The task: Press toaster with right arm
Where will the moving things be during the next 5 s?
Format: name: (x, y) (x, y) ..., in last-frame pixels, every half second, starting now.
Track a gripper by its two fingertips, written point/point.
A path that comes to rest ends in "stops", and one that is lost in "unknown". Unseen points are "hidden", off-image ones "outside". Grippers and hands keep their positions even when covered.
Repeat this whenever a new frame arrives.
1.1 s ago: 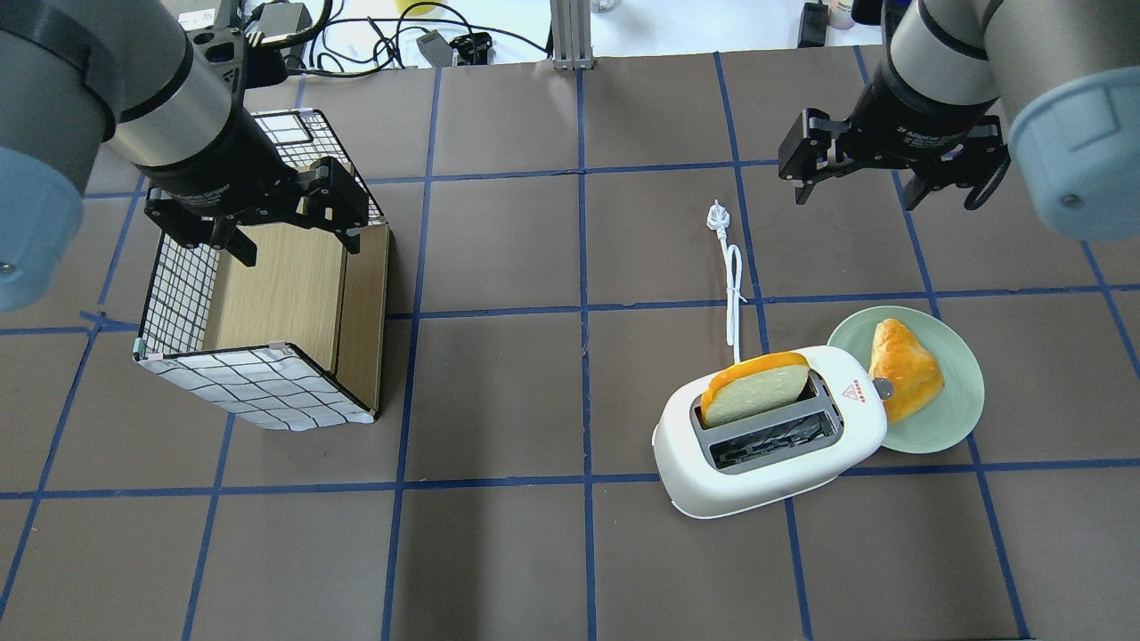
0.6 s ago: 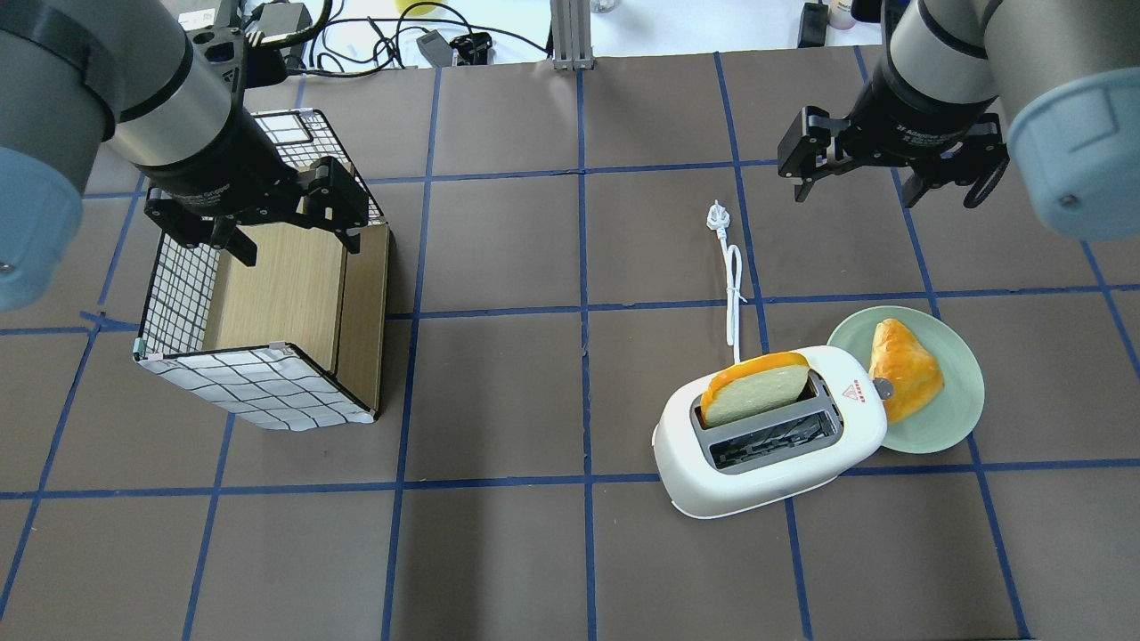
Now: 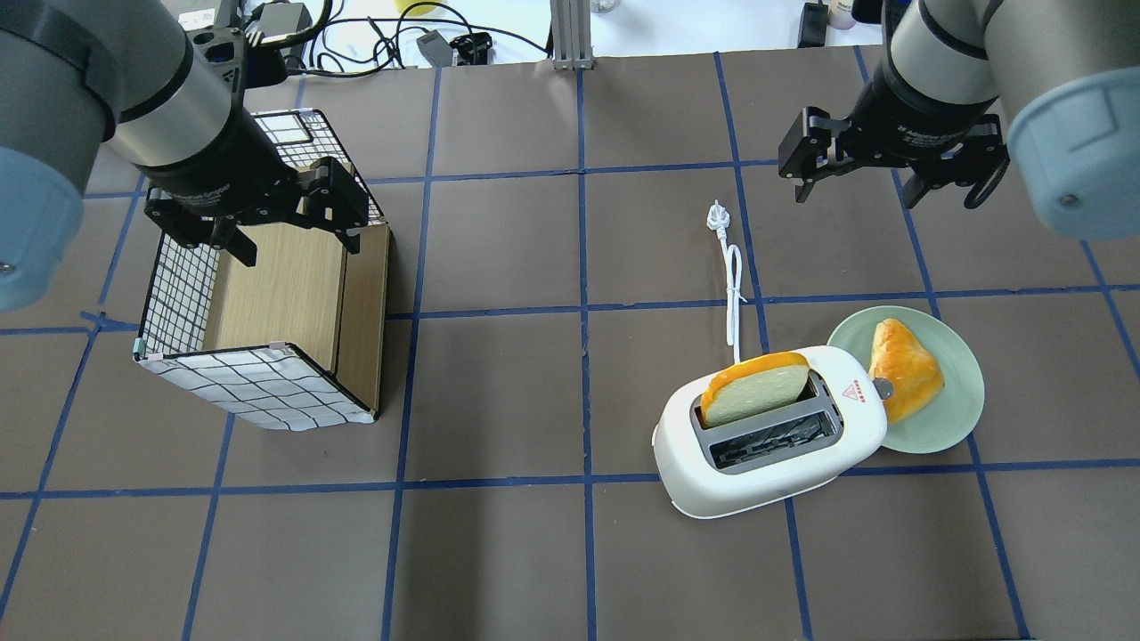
robot's right gripper: (804, 193)/(902, 199) (808, 198)/(906, 205) (810, 201)/(907, 209) (834, 196)/(932, 203) (882, 209)/(967, 212) (941, 287)/(946, 288) (923, 331)/(923, 331) (898, 363)/(899, 363) (894, 378)/(895, 378) (891, 387)/(891, 387) (883, 395)/(884, 395)

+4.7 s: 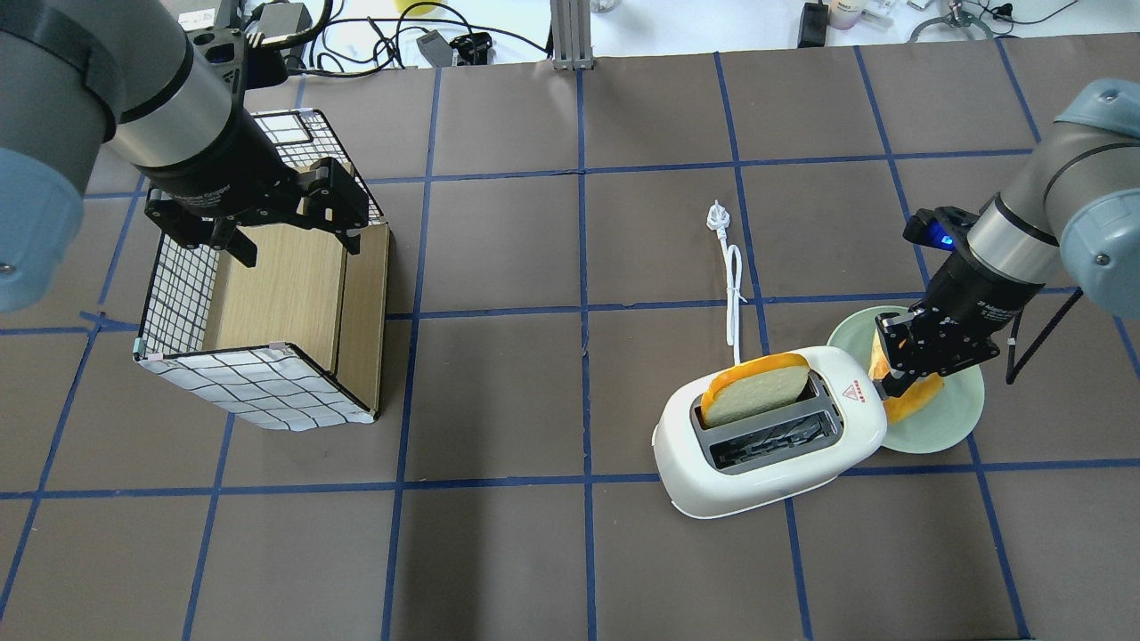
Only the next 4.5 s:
robot's right gripper: (888, 390)/(889, 390) (877, 396)/(878, 396) (871, 396)/(872, 396) (870, 394)/(870, 394) (869, 393)/(869, 393) (873, 370)/(896, 375) (903, 297)/(979, 309) (934, 228)/(1027, 246) (869, 206)/(964, 225) (791, 209)/(887, 225)

